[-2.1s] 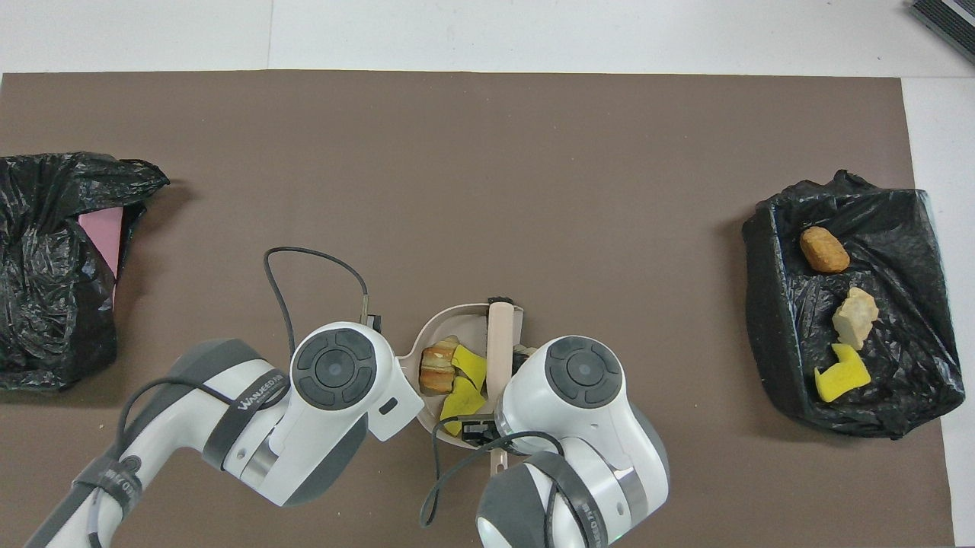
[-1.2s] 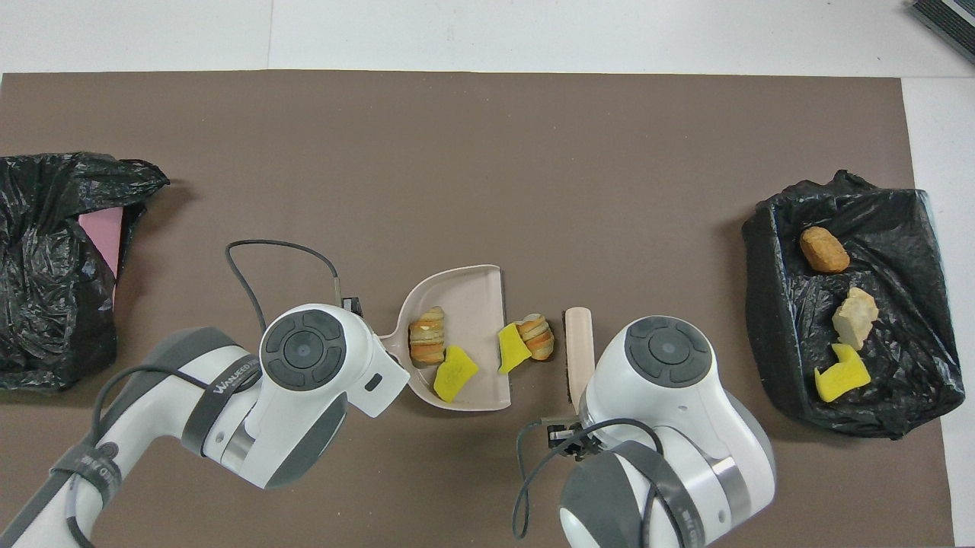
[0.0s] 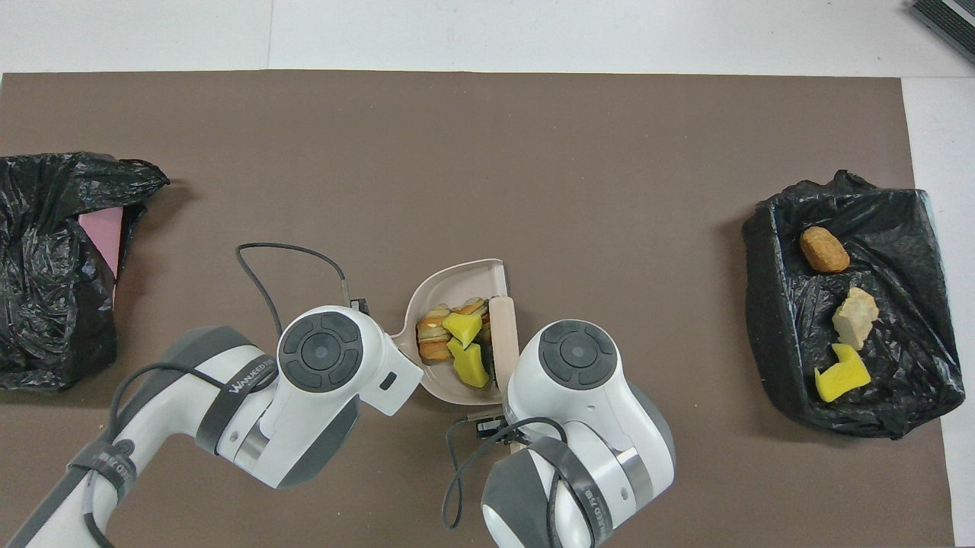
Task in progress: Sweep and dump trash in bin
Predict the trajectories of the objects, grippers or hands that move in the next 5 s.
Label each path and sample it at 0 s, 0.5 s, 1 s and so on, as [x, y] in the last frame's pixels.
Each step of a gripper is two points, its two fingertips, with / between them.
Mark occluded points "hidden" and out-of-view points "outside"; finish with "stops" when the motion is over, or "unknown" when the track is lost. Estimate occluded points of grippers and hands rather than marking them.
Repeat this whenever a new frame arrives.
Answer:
beige dustpan: [439, 333] [407, 294] [352, 251] [251, 233] [140, 244] [48, 268] [5, 282] hidden hidden hidden [30, 273]
beige hand brush: [509, 387] [504, 377] [479, 412] [453, 464] [454, 474] stops
long striped pastry: [433, 333] [397, 296] [338, 254] [243, 236] [135, 243] [70, 257] hidden hidden [4, 266] stops
round striped pastry: [474, 318] [442, 280] [387, 237] [297, 221] [195, 232] [87, 257] [8, 271] hidden [35, 262] stops
yellow sponge piece: [468, 364] [433, 323] [376, 283] [279, 269] [169, 282] [104, 298] hidden hidden [8, 312] stops
yellow sponge piece: [463, 326] [426, 287] [366, 243] [270, 226] [160, 236] [93, 253] hidden hidden [50, 289] stops
robot's left gripper: [368, 355]/[366, 336] [333, 315]/[330, 296] [262, 272]/[260, 252] [161, 247]/[161, 224] [25, 255]/[27, 232] outside outside outside outside outside outside
robot's right gripper: [522, 432]/[507, 434] [518, 423]/[502, 425] [492, 458]/[476, 459] [459, 520]/[442, 522] [462, 525]/[446, 526] [466, 528]/[450, 529] [478, 516]/[438, 518] [515, 424]/[457, 418] [623, 334]/[561, 322] [768, 272]/[697, 257] [860, 258]/[773, 251]

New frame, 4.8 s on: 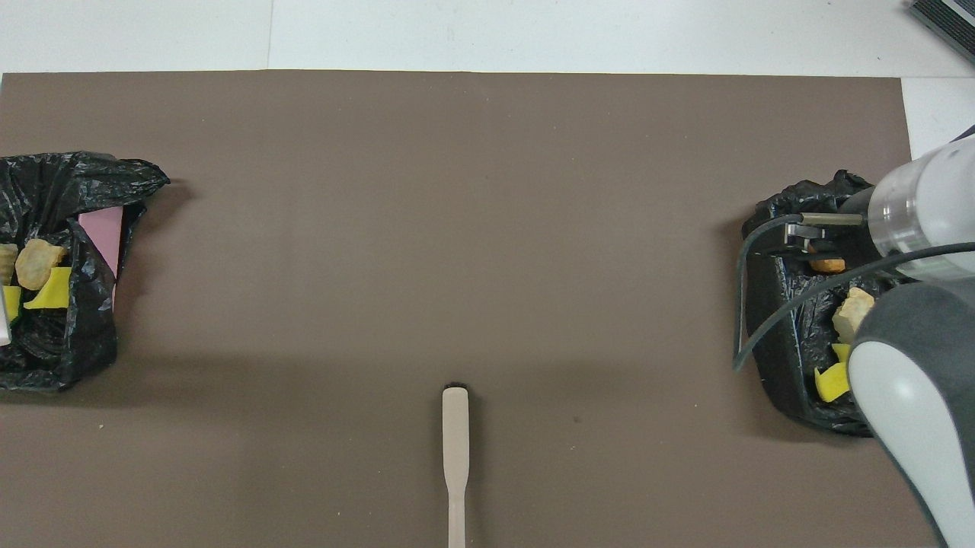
beige dustpan: [0, 312] [68, 225] [183, 210] [313, 218] [416, 226] [457, 234] stops
robot's left gripper: outside outside [123, 294]/[99, 283] [289, 305]/[264, 301] [425, 291]/[404, 290] [476, 297]/[457, 298] [455, 248]/[398, 257] [364, 194]/[302, 205] [238, 195]/[173, 201] [151, 206]/[81, 209] [96, 226]/[14, 219]
robot's right gripper: [838, 257]/[756, 249] [882, 259]/[793, 250] [907, 251]/[818, 249] [903, 251]/[814, 249] [895, 251]/[806, 250] [902, 257]/[812, 256] [896, 264]/[805, 265] [915, 264]/[823, 262] [919, 270]/[829, 266] stops

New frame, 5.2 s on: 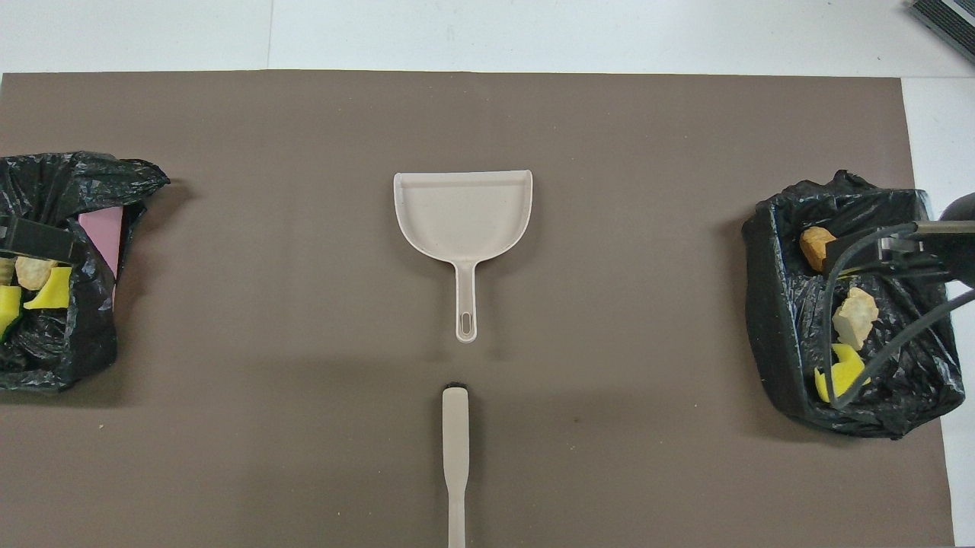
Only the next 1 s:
robot's left gripper: [70, 250]/outside [65, 278]/outside [61, 286]/outside

